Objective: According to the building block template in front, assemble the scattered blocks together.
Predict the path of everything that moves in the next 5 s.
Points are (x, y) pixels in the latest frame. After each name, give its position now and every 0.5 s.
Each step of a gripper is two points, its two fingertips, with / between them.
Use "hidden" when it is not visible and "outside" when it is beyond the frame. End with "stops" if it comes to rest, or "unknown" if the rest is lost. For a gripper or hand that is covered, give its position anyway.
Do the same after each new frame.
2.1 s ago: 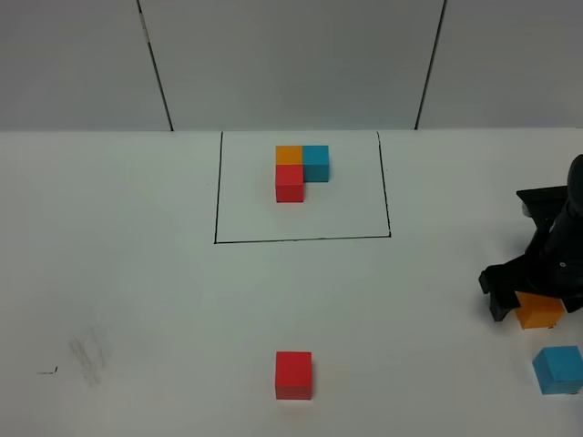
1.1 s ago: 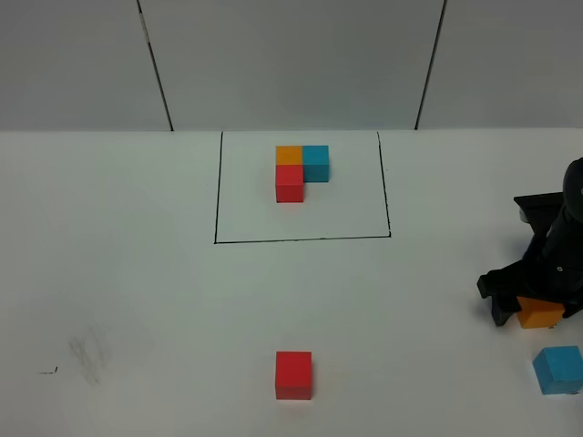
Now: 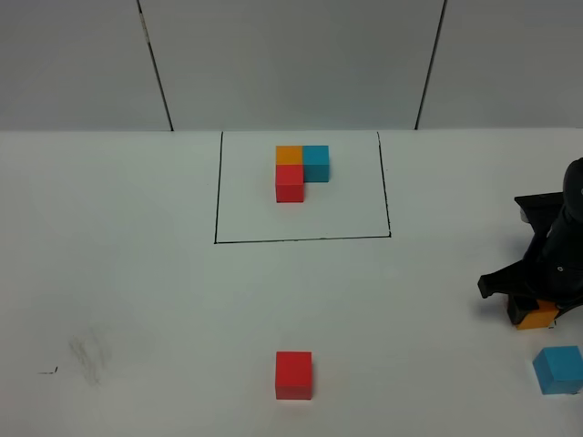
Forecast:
orange cube: (533, 308) (539, 300) (545, 277) (527, 262) (495, 257) (460, 258) (405, 276) (326, 260) (313, 273) (300, 286) (290, 298)
black robot gripper: (515, 321)/(555, 314) (520, 312)/(561, 307) (524, 288)/(569, 286) (504, 272)/(552, 271) (470, 268)/(520, 265) (434, 270)/(484, 265) (380, 288)/(430, 279) (304, 274)/(351, 264) (291, 287)/(336, 277) (278, 299)/(322, 289) (270, 311)/(312, 299)

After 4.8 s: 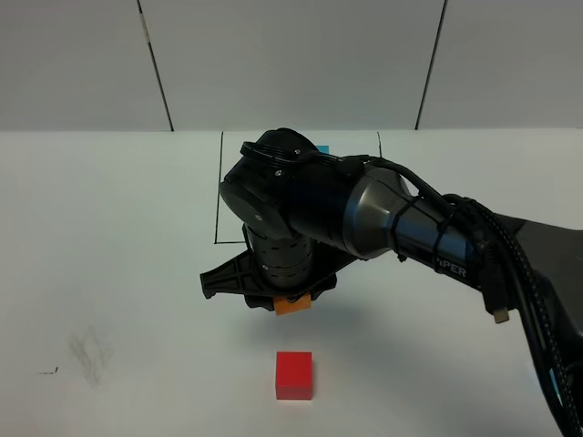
orange cube: (291, 294) (288, 303) (284, 295) (275, 268) (297, 288) (302, 291) (295, 289) (288, 295) (301, 299) (303, 304) (312, 322)
black robot gripper: (271, 307)/(313, 297) (268, 317)/(309, 302) (264, 309)/(305, 293) (255, 282)/(297, 270) (277, 301)/(317, 290) (282, 304)/(322, 293) (276, 303)/(315, 289) (270, 310)/(308, 295) (284, 315)/(322, 301) (285, 320)/(324, 307) (294, 337)/(331, 326)

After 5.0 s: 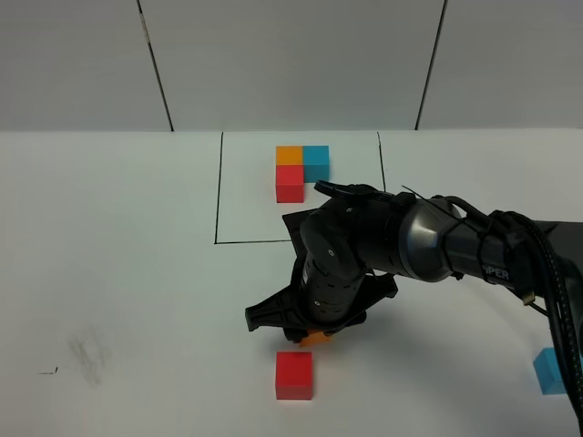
orange cube: (313, 324) (310, 321) (316, 326) (311, 325) (300, 318) (304, 331) (299, 336) (294, 342) (291, 345) stops
black robot gripper: (296, 340)/(332, 329) (292, 336)/(330, 326) (298, 341)/(336, 330) (293, 340)/(331, 330) (282, 332)/(320, 322) (285, 345)/(324, 335) (280, 348)/(319, 339) (275, 352)/(315, 344) (271, 355)/(312, 347) (271, 358)/(311, 349) (271, 359)/(311, 350)

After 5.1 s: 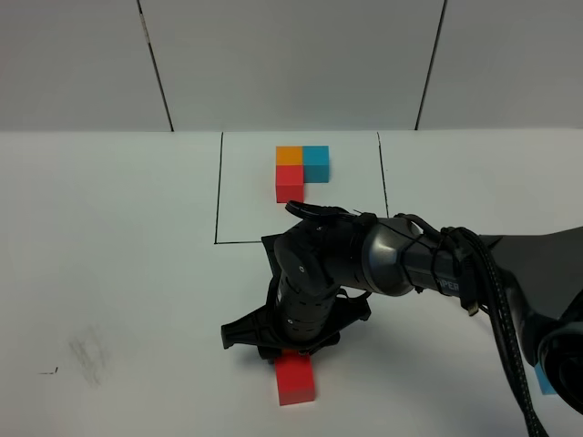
orange cube: (290, 347) (289, 348) (285, 354) (281, 361) (277, 367) (276, 368) (268, 365) (253, 359) stops
red cube: (295, 380) (295, 380) (293, 385) (291, 390) (289, 394) (290, 395) (288, 392) (283, 387) stops
black robot gripper: (271, 360)/(311, 350) (271, 362)/(310, 350) (266, 368)/(306, 355) (262, 374)/(301, 360) (259, 381)/(297, 365) (259, 382)/(296, 366) (245, 386)/(298, 361) (222, 390)/(302, 352) (234, 386)/(303, 341) (235, 358)/(298, 318) (224, 350)/(285, 311)

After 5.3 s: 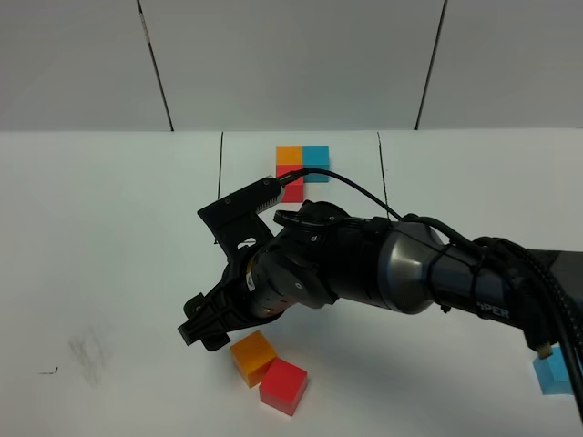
black robot gripper: (218, 346)/(278, 307) (348, 235)/(395, 201) (581, 154)/(581, 123) outside outside outside outside (581, 355)/(581, 351) (556, 361)/(581, 357) (539, 367)/(581, 364) (533, 375)/(581, 371)

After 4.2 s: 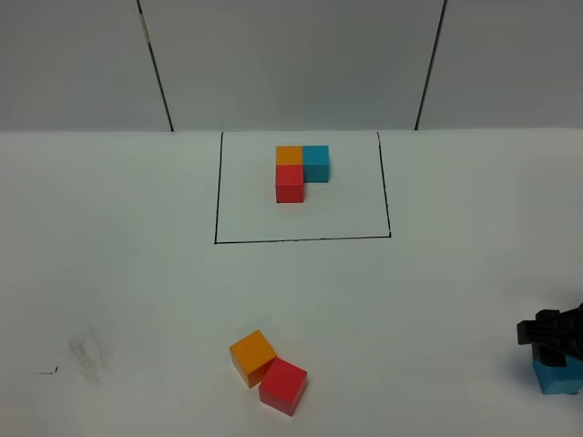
blue cube: (559, 370) (559, 370) (559, 370) (557, 369) (557, 375) (544, 379) (492, 356) (439, 333) (378, 316) (329, 318) (308, 322)
black robot gripper: (543, 363)/(581, 360) (536, 371)/(581, 367) (530, 380)/(581, 377) (528, 387)/(581, 383) (537, 390)/(579, 384) (526, 396)/(562, 382) (481, 375)/(502, 352) (436, 354)/(442, 321) (382, 339)/(376, 300) (336, 339)/(324, 302) (318, 342)/(301, 307)

